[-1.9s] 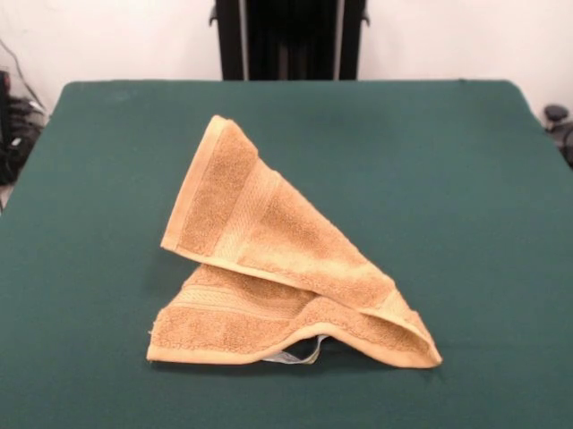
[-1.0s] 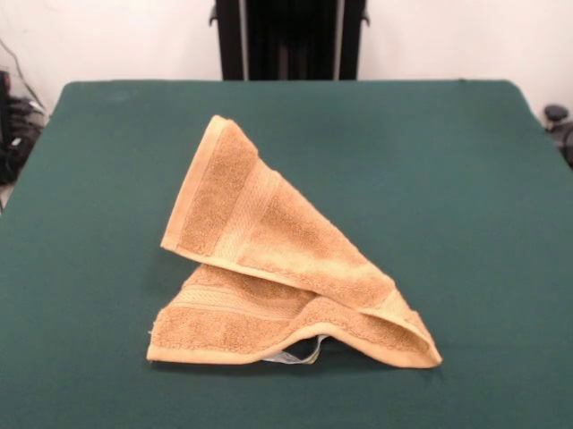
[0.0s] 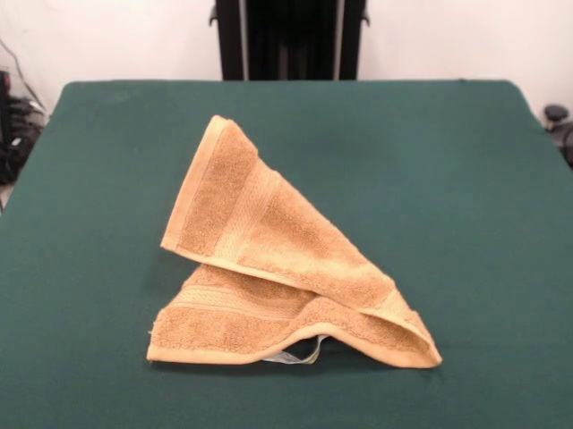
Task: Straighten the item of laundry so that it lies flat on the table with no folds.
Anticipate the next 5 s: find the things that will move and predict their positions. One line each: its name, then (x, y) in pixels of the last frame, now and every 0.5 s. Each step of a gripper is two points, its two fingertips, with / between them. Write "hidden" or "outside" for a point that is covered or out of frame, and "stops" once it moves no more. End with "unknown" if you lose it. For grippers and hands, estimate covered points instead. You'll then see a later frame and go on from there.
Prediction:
gripper: outside outside (401, 41)/(401, 41) (356, 109)/(356, 109) (325, 174)/(325, 174) (321, 188)/(321, 188) (345, 184)/(345, 184) (367, 180)/(336, 183) (366, 172)/(333, 175) (344, 114)/(308, 117) (275, 111)/(237, 114)

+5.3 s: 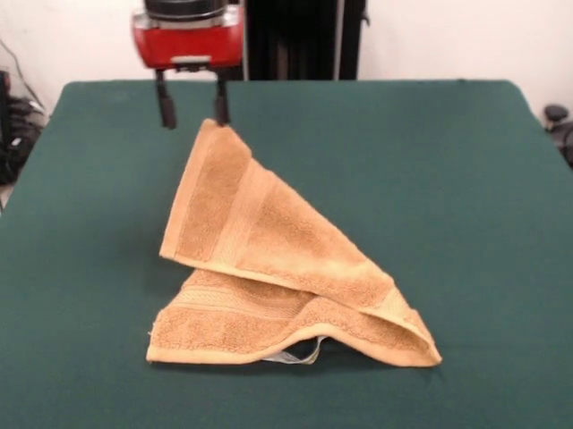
orange towel: (268, 271) (266, 272) (276, 271) (279, 270) stops
gripper: (233, 118)/(195, 120) (190, 131)/(154, 132) (220, 129)/(185, 132) (233, 117)/(200, 120) (250, 87)/(215, 91) (255, 66)/(219, 70) (267, 69)/(231, 73) (301, 97)/(266, 103) (315, 127)/(283, 133) (299, 134)/(268, 140) (268, 129)/(237, 134)

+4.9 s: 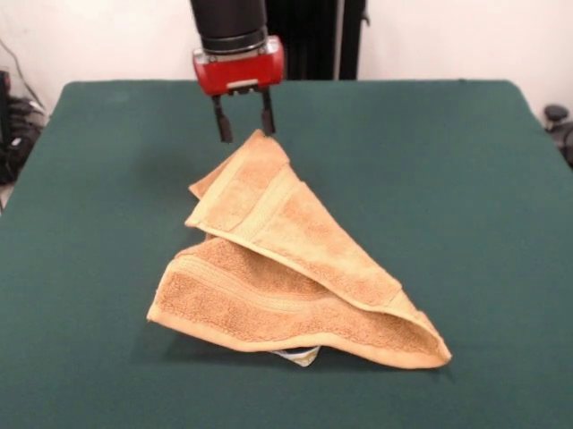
orange towel: (281, 270) (281, 270) (281, 270) (281, 270) (281, 271) (281, 270) (280, 270) (280, 270) (280, 270) (284, 267) (305, 251)
gripper: (271, 129)/(241, 135) (273, 127)/(243, 132) (281, 122)/(251, 128) (288, 123)/(258, 129) (310, 137)/(283, 145) (315, 143)/(288, 151) (313, 142)/(286, 149) (300, 141)/(283, 146) (287, 143)/(287, 143) (291, 141)/(291, 141) (338, 121)/(338, 121)

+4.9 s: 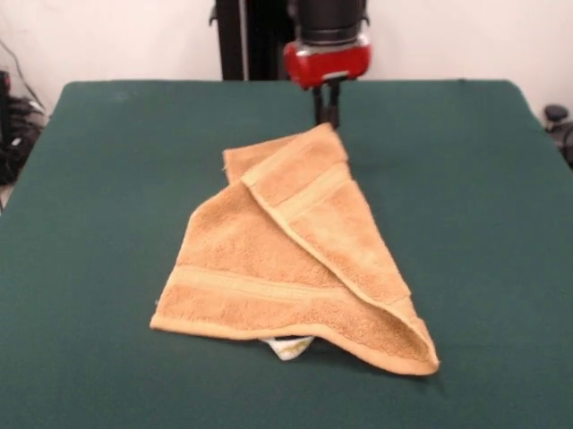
orange towel: (298, 256) (331, 231) (373, 195) (397, 166) (404, 141) (401, 130) (397, 118) (389, 109) (375, 117) (332, 149) (315, 194)
gripper: (331, 124)/(331, 124) (389, 105)/(389, 105) (453, 83)/(453, 83) (461, 50)/(461, 50) (448, 12)/(448, 12) outside outside outside outside (260, 22)/(260, 22) (210, 128)/(210, 128)

